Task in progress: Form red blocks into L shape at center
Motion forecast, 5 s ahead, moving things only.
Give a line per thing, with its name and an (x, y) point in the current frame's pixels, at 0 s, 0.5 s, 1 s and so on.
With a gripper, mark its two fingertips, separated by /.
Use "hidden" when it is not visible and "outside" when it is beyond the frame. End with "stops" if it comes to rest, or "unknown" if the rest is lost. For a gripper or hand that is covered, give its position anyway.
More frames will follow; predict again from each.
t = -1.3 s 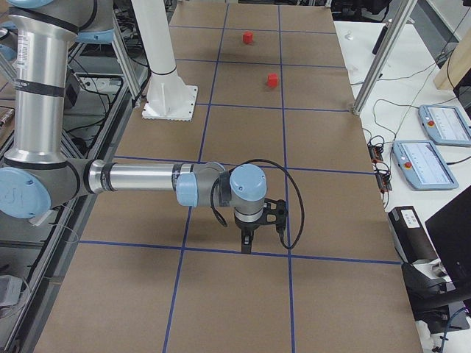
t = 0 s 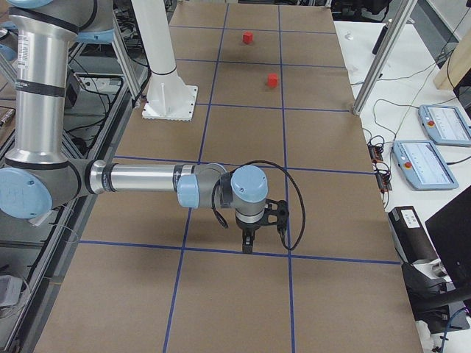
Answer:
red block: (272, 80) (272, 80) (272, 80) (272, 80) (272, 80) (272, 80) (272, 80) (275, 81) (283, 83) (284, 86) (276, 92)
robot's left gripper: outside/(276, 2) (288, 5)/(284, 11) (283, 32)/(283, 39) (273, 57)/(274, 65) (274, 66)/(274, 75) (274, 70)/(274, 79) (271, 73)/(271, 83) (271, 77)/(271, 82) (278, 74)/(279, 80) (284, 85)/(285, 91) (274, 92)/(275, 98)

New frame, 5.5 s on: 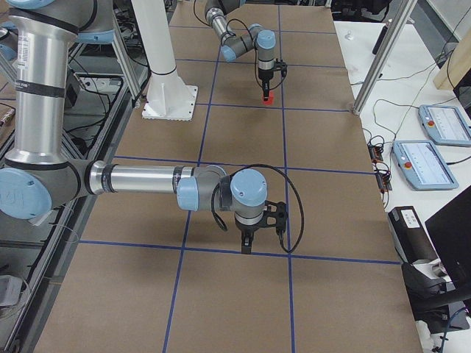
red block: (268, 98) (263, 101) (258, 104) stops
robot's left gripper: (265, 95)/(266, 101) (261, 97)/(261, 103) (256, 100)/(256, 106) (255, 100)/(255, 106) (255, 99)/(255, 106) (259, 90)/(259, 100) (275, 61)/(276, 71) (285, 31)/(284, 40) (285, 24)/(284, 33) (285, 19)/(283, 28) (285, 18)/(283, 27)
robot's right gripper: (249, 221)/(247, 247) (249, 222)/(247, 248) (249, 222)/(246, 248) (249, 222)/(247, 248) (249, 222)/(246, 248) (252, 216)/(251, 242) (262, 197)/(264, 222) (257, 184)/(264, 205) (247, 168)/(258, 186) (244, 168)/(256, 184) (251, 170)/(263, 184)

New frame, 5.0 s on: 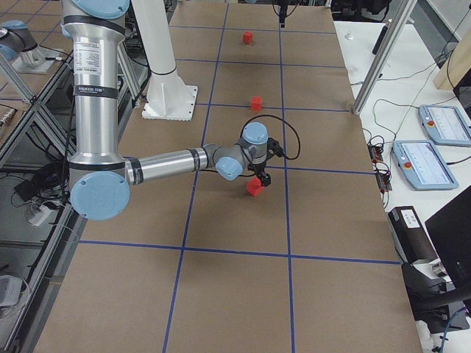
red block: (254, 188) (254, 188) (254, 188) (256, 183) (258, 176) (255, 145) (250, 104) (247, 97) (245, 98) stops
robot's right gripper: (251, 170)/(263, 184) (251, 175)/(263, 189) (251, 177)/(263, 191) (249, 180)/(260, 192) (256, 176)/(262, 185) (264, 142)/(270, 151) (254, 100)/(256, 109) (239, 85)/(239, 93) (242, 88)/(241, 95) (244, 98)/(243, 104) (245, 100)/(245, 106)

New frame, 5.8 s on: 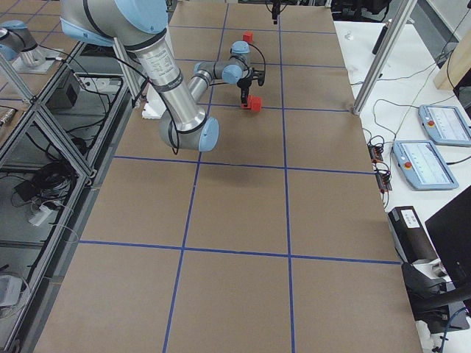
robot's left gripper: (278, 15)/(275, 24) (278, 15)/(275, 24) (278, 15)/(275, 24) (278, 15)/(275, 24) (278, 15)/(276, 24) (278, 14)/(276, 24) (274, 13)/(272, 22) (266, 12)/(264, 20) (259, 16)/(256, 24) (252, 27)/(249, 34) (249, 27)/(245, 34)
robot's right gripper: (247, 100)/(246, 106) (247, 100)/(246, 106) (248, 100)/(247, 107) (249, 100)/(248, 107) (250, 99)/(248, 107) (252, 96)/(250, 106) (258, 88)/(256, 100) (263, 96)/(263, 109) (268, 109)/(269, 122) (271, 114)/(274, 128) (272, 116)/(274, 129)

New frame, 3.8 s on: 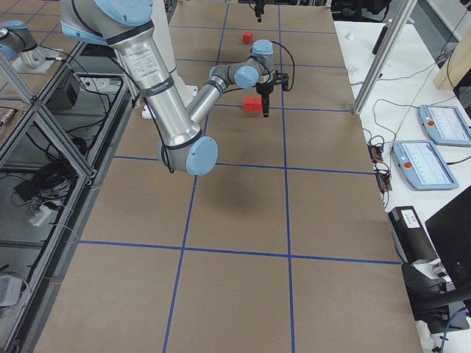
red block: (247, 37) (247, 37) (247, 37) (247, 37) (247, 37) (247, 37) (247, 37) (247, 38) (248, 38) (252, 42) (263, 50)
robot's left gripper: (262, 14)/(260, 22) (255, 22)/(252, 29) (251, 28)/(247, 35) (249, 28)/(244, 34) (249, 29)/(245, 36) (249, 30)/(245, 37) (249, 31)/(244, 37) (248, 32)/(243, 39) (247, 35)/(244, 40) (248, 40)/(247, 43) (260, 49)/(262, 52)
robot's right gripper: (266, 104)/(266, 117) (270, 113)/(272, 126) (272, 115)/(275, 128) stops

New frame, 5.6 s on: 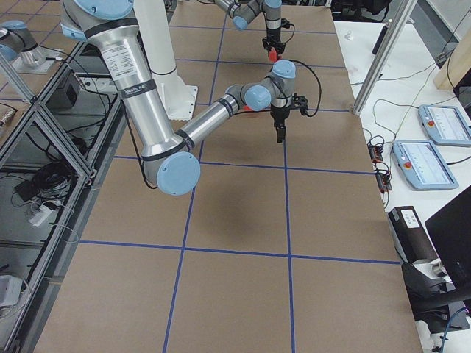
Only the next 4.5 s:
red block: (274, 55) (271, 67) (268, 79) (265, 91) (262, 93) stops
robot's left gripper: (270, 57)/(277, 59) (266, 70)/(274, 72) (267, 82)/(276, 83) (260, 92)/(269, 93) (257, 94)/(266, 95) stops
robot's right gripper: (276, 127)/(279, 142) (278, 144)/(283, 160) (277, 149)/(283, 166) (277, 149)/(283, 166) (276, 149)/(282, 165) (274, 147)/(280, 164) stops

